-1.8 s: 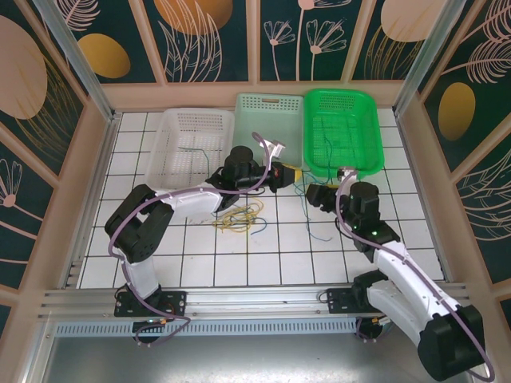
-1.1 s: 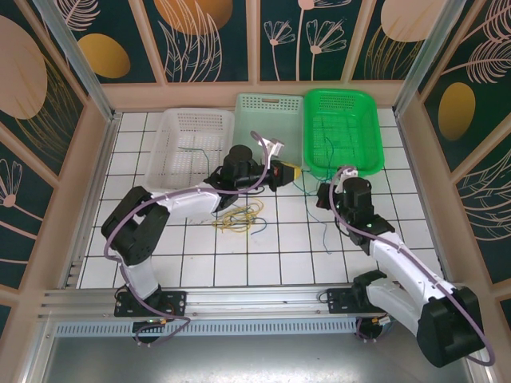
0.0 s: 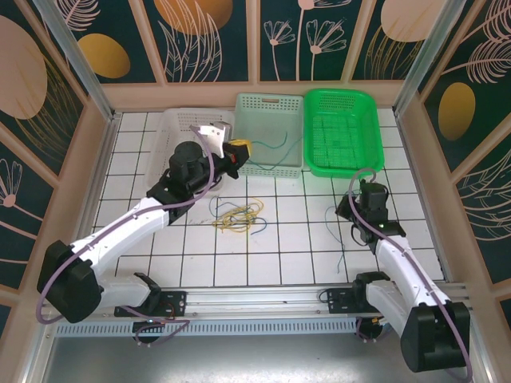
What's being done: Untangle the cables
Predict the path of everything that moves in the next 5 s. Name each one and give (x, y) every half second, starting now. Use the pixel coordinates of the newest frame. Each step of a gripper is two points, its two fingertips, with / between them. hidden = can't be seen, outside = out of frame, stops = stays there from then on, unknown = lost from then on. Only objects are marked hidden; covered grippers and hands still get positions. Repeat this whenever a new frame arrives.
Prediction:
green cable: (271, 157) (277, 156) (279, 157) (282, 157) (281, 164) (286, 166) (294, 172) (297, 177) (297, 180) (295, 182) (293, 181)
robot's left gripper: (249, 143)/(249, 143) (258, 152)/(258, 152) (247, 147)/(247, 147) (251, 154)/(251, 154) (258, 158)/(258, 158) (260, 164)/(263, 169) (240, 152)/(259, 174) (267, 168)/(280, 193) (271, 168)/(282, 193) (277, 174)/(282, 186) (267, 165)/(267, 166)
robot's right gripper: (345, 202)/(345, 202) (329, 200)/(350, 209) (327, 187)/(345, 194) (305, 175)/(318, 180) (291, 162)/(303, 165) (292, 152)/(292, 152) (306, 150)/(306, 150) (305, 163)/(305, 163) (299, 166)/(300, 166) (295, 167)/(296, 167) (306, 163)/(307, 163)

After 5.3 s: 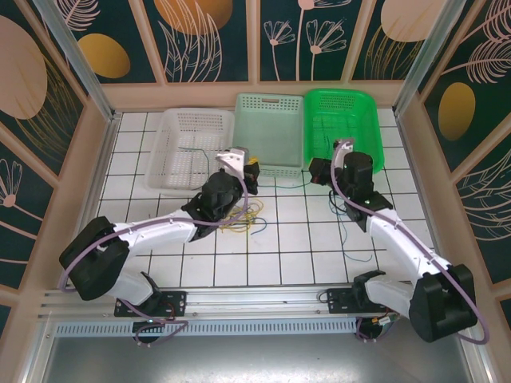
green cable: (291, 179) (285, 180) (284, 177) (250, 144) (218, 138) (216, 146) (212, 147) (210, 148) (208, 151) (199, 146) (199, 148)
robot's left gripper: (255, 158)/(255, 158) (242, 156)/(242, 156) (239, 161)/(239, 161) (191, 161)/(207, 149) (146, 176)/(171, 163) (207, 151)/(233, 162) (229, 150)/(247, 166) (230, 151)/(240, 159) (231, 154)/(231, 155) (218, 142)/(218, 142) (213, 143)/(213, 144)
robot's right gripper: (312, 160)/(312, 160) (317, 166)/(318, 166) (325, 162)/(325, 162) (291, 115)/(292, 116) (240, 117)/(240, 117) (232, 133)/(232, 133) (230, 125)/(230, 125) (231, 129)/(231, 129) (233, 127)/(236, 126) (266, 115)/(281, 114) (297, 155)/(315, 156)

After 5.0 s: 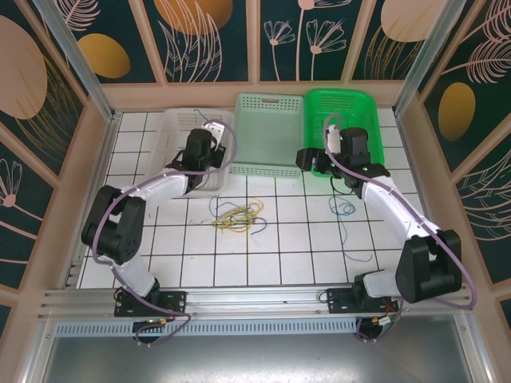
green cable: (200, 148) (202, 157) stops
blue cable: (345, 222) (345, 222) (345, 222) (345, 222) (310, 182) (290, 168) (281, 169) (279, 168) (281, 165) (284, 160) (284, 157)
robot's left gripper: (214, 143)/(214, 143) (211, 144)/(221, 146) (203, 136)/(227, 140) (200, 139)/(226, 143) (209, 150)/(233, 154) (234, 142)/(254, 158) (253, 156)/(267, 173) (257, 150)/(270, 164) (264, 150)/(272, 155) (268, 152)/(271, 150) (271, 157)/(272, 151)
robot's right gripper: (298, 156)/(316, 158) (341, 179)/(354, 186) (326, 203)/(340, 208) (328, 216)/(336, 218) (315, 168)/(316, 168) (290, 150)/(290, 150) (281, 148)/(281, 148) (281, 148)/(281, 148) (281, 147)/(281, 147) (284, 141)/(284, 141) (287, 138)/(287, 138)

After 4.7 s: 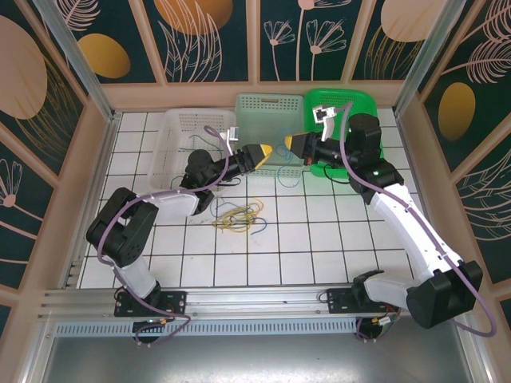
blue cable: (285, 157) (283, 157) (281, 161) (278, 163) (296, 157) (305, 156) (315, 171) (312, 179) (304, 180) (303, 184) (302, 184)
robot's left gripper: (269, 153)/(271, 149) (274, 160)/(274, 153) (279, 154)/(277, 148) (282, 152)/(281, 149) (277, 151)/(277, 151) (268, 154)/(268, 154) (265, 152)/(272, 149) (276, 148)/(282, 148) (289, 154)/(293, 156) (291, 153)/(295, 154) (294, 154)/(297, 155)
robot's right gripper: (286, 139)/(286, 139) (286, 139)/(286, 138) (281, 141)/(281, 141) (278, 143)/(278, 143) (307, 145)/(307, 145) (331, 143)/(331, 143) (317, 154)/(317, 154) (312, 154)/(312, 154) (306, 157)/(306, 157) (301, 161)/(301, 161) (297, 161)/(298, 161)

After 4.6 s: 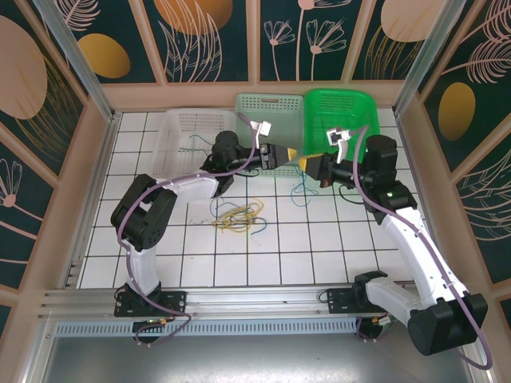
blue cable: (303, 184) (302, 184) (302, 184) (301, 184) (298, 179) (299, 178) (299, 180) (293, 180) (293, 180) (294, 180) (285, 176)
robot's left gripper: (292, 152)/(295, 153) (294, 154)/(297, 155) (277, 144)/(291, 147) (276, 149)/(287, 153) (287, 153)/(295, 162) (293, 151)/(298, 159) (290, 147)/(298, 159) (284, 151)/(293, 162) (292, 156)/(293, 158) stops

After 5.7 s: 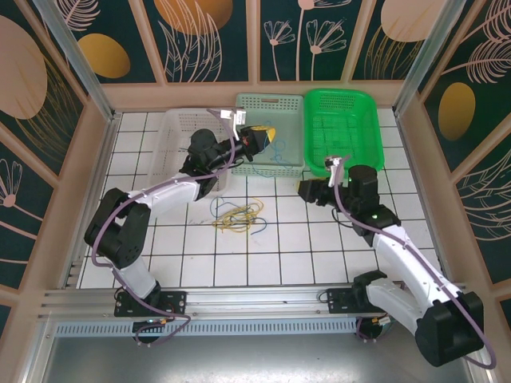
blue cable: (272, 152) (274, 156) (274, 156) (273, 157) (275, 161) (282, 164) (290, 145) (297, 126) (296, 110) (290, 96) (280, 121)
robot's left gripper: (274, 130)/(274, 130) (274, 129)/(274, 129) (275, 129)/(275, 129) (275, 130)/(275, 130) (276, 137)/(276, 138) (267, 146)/(267, 146) (260, 142)/(271, 157) (251, 132)/(268, 152) (239, 131)/(260, 147) (231, 136)/(254, 152) (231, 138)/(254, 154)
robot's right gripper: (298, 183)/(308, 181) (283, 175)/(297, 168) (274, 169)/(288, 161) (271, 160)/(273, 159) (287, 144)/(287, 144) (307, 149)/(307, 149) (310, 149)/(310, 149) (303, 104)/(303, 104) (300, 60)/(300, 60) (287, 69)/(287, 69) (283, 80)/(283, 80)

